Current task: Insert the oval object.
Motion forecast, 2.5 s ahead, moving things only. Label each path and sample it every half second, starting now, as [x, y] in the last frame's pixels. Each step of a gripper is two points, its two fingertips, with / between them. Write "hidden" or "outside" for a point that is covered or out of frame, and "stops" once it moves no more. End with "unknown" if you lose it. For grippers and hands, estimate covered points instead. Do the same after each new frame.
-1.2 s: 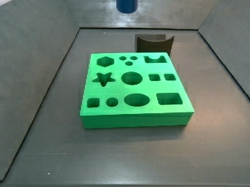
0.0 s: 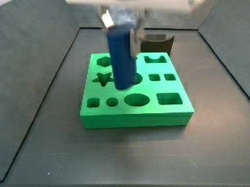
blue oval peg: [122, 57] [137, 71] [138, 73] [139, 75] [133, 81] [127, 86]
green shape-sorting board: [135, 91] [135, 91] [135, 91] [135, 91] [131, 90] [127, 90]
robot gripper: [134, 57]/[112, 47] [148, 72]/[129, 61] [146, 76]/[132, 63] [144, 79]/[136, 66] [136, 87]/[132, 73] [128, 94]/[128, 80]

